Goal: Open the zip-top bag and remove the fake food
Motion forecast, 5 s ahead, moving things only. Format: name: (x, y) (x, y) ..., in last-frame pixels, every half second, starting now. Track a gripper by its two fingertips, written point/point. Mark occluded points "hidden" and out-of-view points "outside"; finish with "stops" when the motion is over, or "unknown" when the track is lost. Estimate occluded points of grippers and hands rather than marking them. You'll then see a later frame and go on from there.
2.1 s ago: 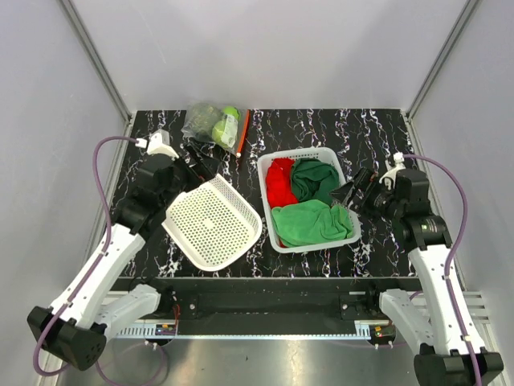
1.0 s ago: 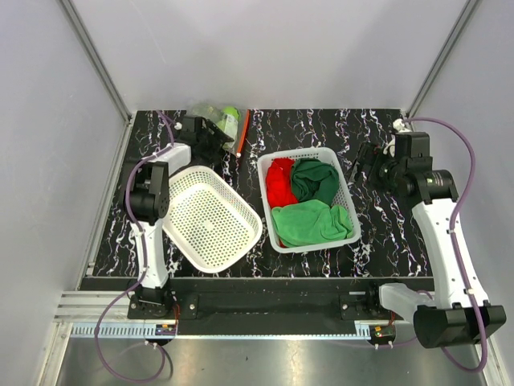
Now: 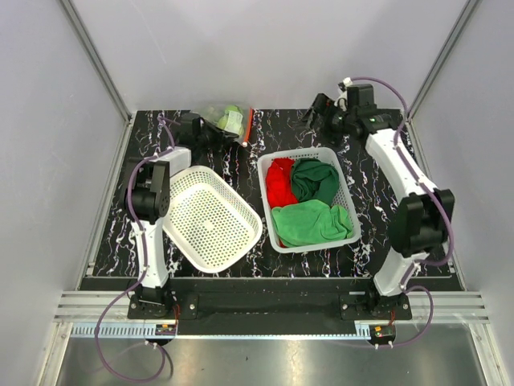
clear zip-top bag with orange zipper: (222, 125) (226, 125) (228, 126) (229, 128) (230, 129) (231, 130) (231, 130) (232, 130) (233, 131) (234, 131) (236, 132)
small green striped toy watermelon: (233, 113) (235, 114) (237, 116) (238, 119) (240, 121) (241, 123) (242, 124) (243, 124) stops
pale green toy cabbage: (229, 125) (232, 124) (235, 126) (236, 129) (237, 132) (239, 134) (239, 135) (239, 136) (240, 136) (242, 138) (244, 139)
dark green netted toy melon: (209, 121) (211, 126) (212, 128) (213, 130) (214, 131) (215, 133) (215, 133) (217, 133) (217, 133) (219, 134) (221, 135)
robot's left gripper: (237, 135)/(237, 135) (239, 125)/(239, 125) (241, 125)/(241, 125) (241, 127)/(241, 127) (242, 130)/(242, 130) (240, 132)/(242, 123) (244, 134)/(245, 132) (244, 135)/(244, 135) (240, 136)/(241, 132) (243, 135)/(243, 135) (245, 137)/(245, 137)
robot's right gripper: (296, 127)/(314, 139) (257, 111)/(270, 128) (250, 118)/(257, 133) (247, 121)/(253, 133) (244, 132)/(247, 137) (246, 137)/(246, 137) (247, 138)/(247, 138) (249, 139)/(249, 139) (248, 138)/(249, 139) (249, 139)/(250, 140) (254, 141)/(254, 142)

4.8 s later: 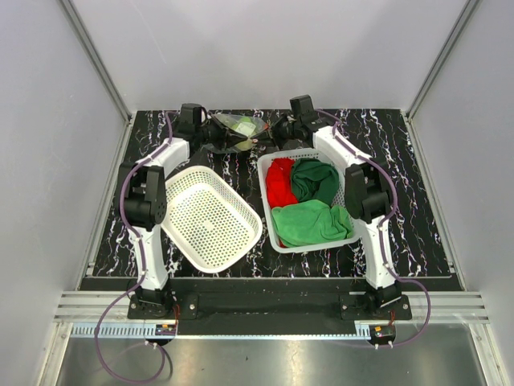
clear zip-top bag with orange zipper: (236, 132) (237, 133) (242, 134) (242, 134) (243, 135) (244, 136) (244, 136) (240, 138) (234, 143) (235, 145) (239, 145)
pale green toy cabbage: (243, 138) (244, 139) (253, 137) (253, 138) (253, 140) (254, 140) (255, 141) (252, 141) (248, 143) (249, 144) (253, 143)
dark green netted toy melon: (221, 134) (222, 135) (229, 137) (229, 138) (230, 138) (230, 139) (230, 140) (226, 142) (220, 149) (223, 151) (228, 152)
robot's left gripper: (245, 137)/(245, 137) (245, 138)/(245, 138) (237, 138)/(238, 136) (251, 145)/(260, 126) (252, 148)/(258, 134) (255, 138)/(257, 133) (257, 137)/(257, 137) (254, 138)/(254, 138) (251, 141)/(252, 141) (240, 138)/(255, 131) (249, 129)/(259, 140)
robot's right gripper: (253, 140)/(254, 141) (255, 142)/(256, 143) (268, 136)/(268, 138) (267, 137)/(267, 139) (264, 138)/(265, 140) (262, 140)/(263, 142) (264, 141)/(265, 142) (266, 143)/(266, 145) (264, 143)/(265, 145) (269, 141)/(269, 142) (269, 137)/(270, 139)

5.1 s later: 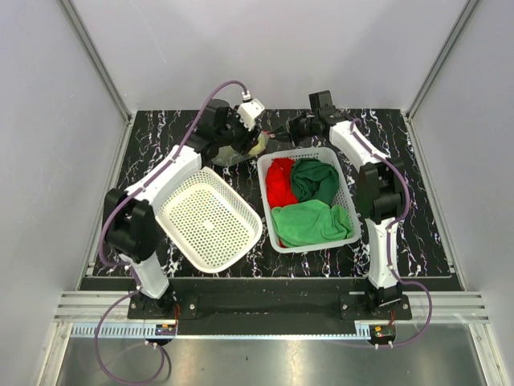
clear zip-top bag with orange zipper: (239, 146) (240, 145) (240, 145) (240, 145) (241, 146) (239, 150) (239, 152) (240, 154) stops
dark green netted toy melon: (229, 152) (230, 151) (230, 151) (230, 152) (230, 153) (229, 157) (229, 160) (232, 163) stops
robot's left gripper: (248, 131)/(258, 142) (254, 132)/(264, 144) (250, 122)/(263, 138) (259, 125)/(267, 134) (265, 134)/(265, 134) stops
robot's right gripper: (269, 136)/(269, 138) (268, 130)/(269, 132) (268, 130)/(269, 132) (268, 131)/(268, 132) (267, 131)/(267, 133) (265, 132)/(265, 134) (267, 134)/(268, 137) (272, 131)/(279, 144) (274, 111)/(282, 126) (266, 119)/(272, 130) (266, 124)/(269, 130)

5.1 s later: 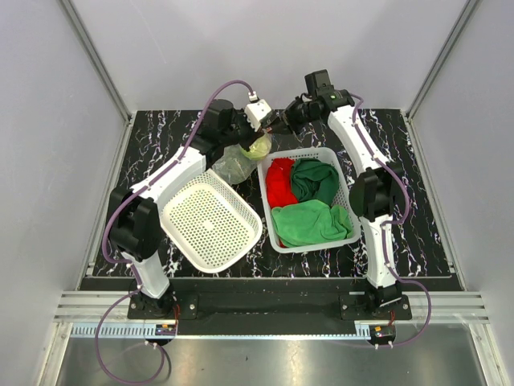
clear zip-top bag with orange zipper: (241, 156) (240, 157) (240, 157) (239, 158) (246, 152) (253, 143) (255, 137) (253, 143) stops
pale green toy cabbage: (257, 146) (257, 147) (255, 148) (253, 149) (254, 151) (254, 149) (250, 148) (247, 154) stops
robot's left gripper: (264, 133)/(264, 133) (264, 135)/(264, 135) (261, 136)/(261, 136) (253, 133)/(253, 133) (243, 136)/(254, 148) (235, 114)/(256, 121) (236, 130)/(256, 134) (248, 136)/(248, 136) (250, 134)/(250, 134) (242, 132)/(249, 131) (257, 130)/(260, 129)
robot's right gripper: (266, 128)/(268, 132) (268, 132)/(268, 132) (270, 138)/(270, 138) (275, 134)/(275, 134) (282, 129)/(282, 129) (280, 105)/(280, 105) (276, 107)/(277, 108) (277, 121)/(292, 134) (262, 143)/(275, 149) (271, 141)/(271, 141) (268, 139)/(268, 139)

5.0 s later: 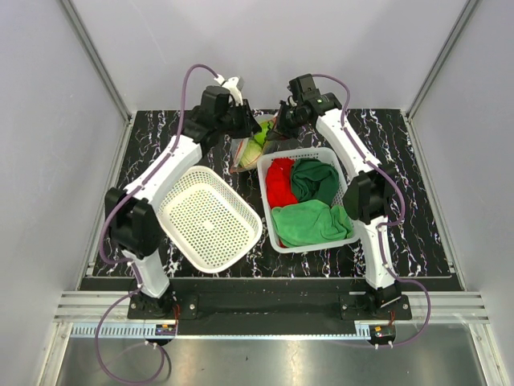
small green striped toy watermelon: (263, 133) (261, 132) (261, 131) (262, 130) (263, 131) (256, 141) (236, 183) (222, 225) (225, 227) (231, 228) (225, 227)
robot's left gripper: (257, 129)/(260, 128) (250, 141)/(263, 138) (250, 136)/(270, 128) (258, 129)/(270, 122) (251, 134)/(264, 129) (252, 143)/(264, 135) (220, 194)/(235, 191) (208, 230)/(227, 226) (217, 196)/(238, 191) (247, 152)/(259, 149) (254, 146)/(265, 143)
robot's right gripper: (268, 139)/(268, 139) (267, 139)/(267, 139) (267, 141)/(267, 141) (269, 139)/(269, 139) (275, 138)/(275, 138) (279, 142)/(279, 142) (278, 142)/(278, 142) (279, 143)/(279, 143) (276, 143)/(276, 143) stops

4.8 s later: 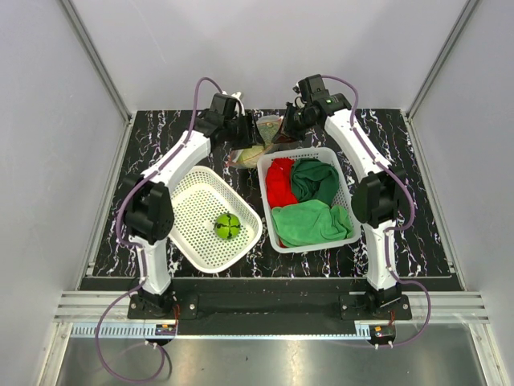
clear zip-top bag with orange zipper: (256, 142) (256, 143) (256, 144) (256, 144) (257, 142) (262, 136) (266, 136) (265, 137) stops
small green striped toy watermelon: (227, 226) (222, 228) (222, 228) (222, 228) (222, 228) (222, 228) (222, 228) (220, 228) (221, 232) (230, 238) (227, 237)
pale green toy cabbage: (251, 155) (251, 156) (251, 157) (251, 158) (255, 148) (260, 127) (257, 153) (224, 198) (209, 206) (190, 203) (177, 210)
robot's left gripper: (252, 146)/(263, 143) (242, 147)/(260, 145) (238, 151)/(259, 151) (247, 155)/(259, 153) (249, 151)/(251, 151) (252, 118)/(254, 116) (249, 149)/(252, 147) (214, 208)/(219, 206) (192, 202)/(215, 196) (213, 156)/(227, 153) (245, 135)/(257, 135)
robot's right gripper: (274, 142)/(274, 142) (274, 144)/(274, 144) (274, 144)/(274, 144) (274, 145)/(274, 145) (277, 153)/(277, 153) (282, 151)/(282, 151) (288, 138)/(288, 138) (286, 137)/(286, 137) (286, 143)/(286, 143) (281, 130)/(281, 130) (285, 135)/(285, 135)

